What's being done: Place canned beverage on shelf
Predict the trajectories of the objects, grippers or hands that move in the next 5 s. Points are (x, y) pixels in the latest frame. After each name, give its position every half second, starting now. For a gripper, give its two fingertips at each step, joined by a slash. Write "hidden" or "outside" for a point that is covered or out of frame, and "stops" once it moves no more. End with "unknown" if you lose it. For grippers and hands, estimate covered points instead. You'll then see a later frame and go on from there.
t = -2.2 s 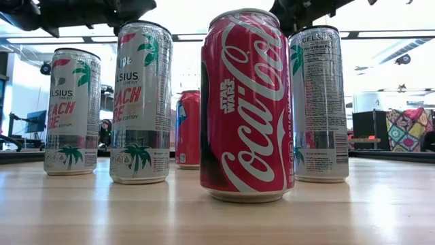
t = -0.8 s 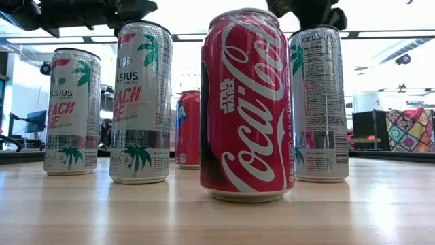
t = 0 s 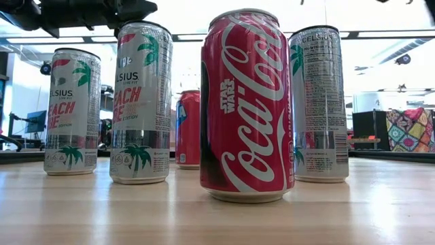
robot's right gripper: outside outside outside outside outside outside outside outside outside outside (394, 11)/(421, 23)

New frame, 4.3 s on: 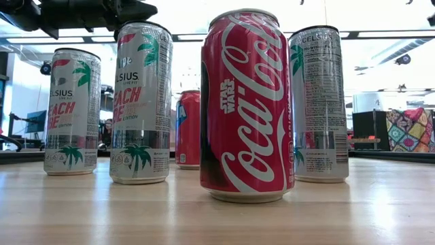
red soda can: hidden hidden (347, 13) (295, 15) (283, 24) hidden hidden hidden hidden hidden hidden
robot's left gripper: (155, 10)/(155, 10) (155, 10)/(155, 10) (155, 10)/(155, 10) (156, 10)/(156, 10) (161, 15)/(161, 15) (161, 15)/(161, 15) (163, 18)/(163, 18) (165, 21)/(165, 21) (165, 17)/(165, 17) stops
robot's right gripper: outside outside outside/(361, 11) (281, 6)/(296, 16) (264, 44)/(278, 50) (253, 80)/(265, 80) (255, 96)/(265, 94) (252, 103)/(261, 101) (253, 104)/(262, 102) stops

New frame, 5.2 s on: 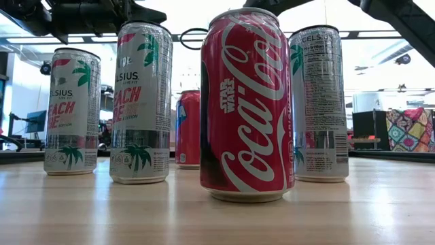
robot's left gripper: (165, 17)/(165, 17) (165, 18)/(165, 18) (166, 19)/(166, 19) (167, 23)/(167, 23) (169, 30)/(169, 30) (169, 31)/(169, 31) (171, 33)/(171, 33) (176, 36)/(176, 36) stops
robot's right gripper: (251, 106)/(260, 105) (244, 96)/(255, 96) (237, 72)/(248, 75) (229, 61)/(239, 66) (231, 64)/(240, 68) (238, 54)/(242, 56) (262, 72)/(262, 72) (261, 85)/(261, 85) (253, 84)/(253, 84) (259, 89)/(259, 89) (261, 90)/(261, 90)

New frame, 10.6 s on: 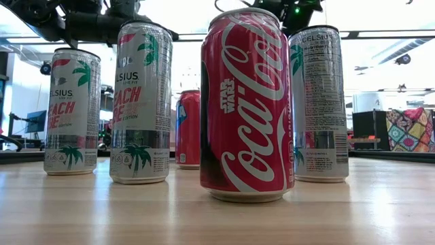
robot's right gripper: (271, 91)/(271, 91) (268, 88)/(268, 88) (273, 92)/(273, 92) (270, 87)/(270, 87) (257, 93)/(257, 93) (261, 93)/(261, 93) (265, 89)/(265, 89) (272, 91)/(272, 91) (276, 93)/(276, 93) (274, 89)/(274, 89) (260, 88)/(260, 88)

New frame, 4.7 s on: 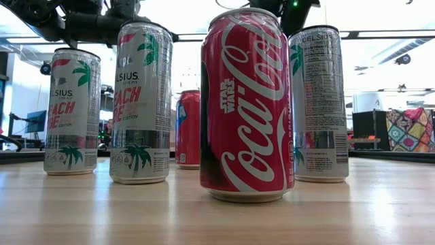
robot's left gripper: (177, 38)/(177, 38) (177, 38)/(177, 38) (177, 38)/(177, 38) (177, 38)/(177, 38) (177, 38)/(177, 38) (177, 38)/(177, 38) (177, 38)/(177, 38) (177, 38)/(177, 38) (178, 33)/(178, 33) outside outside
robot's right gripper: (267, 85)/(267, 85) (259, 92)/(259, 92) (260, 93)/(260, 93) (261, 89)/(261, 89) (273, 89)/(273, 89) (272, 88)/(272, 88) (275, 91)/(275, 91) (274, 89)/(274, 89) (270, 76)/(270, 76) (265, 47)/(265, 47) (270, 29)/(270, 29)

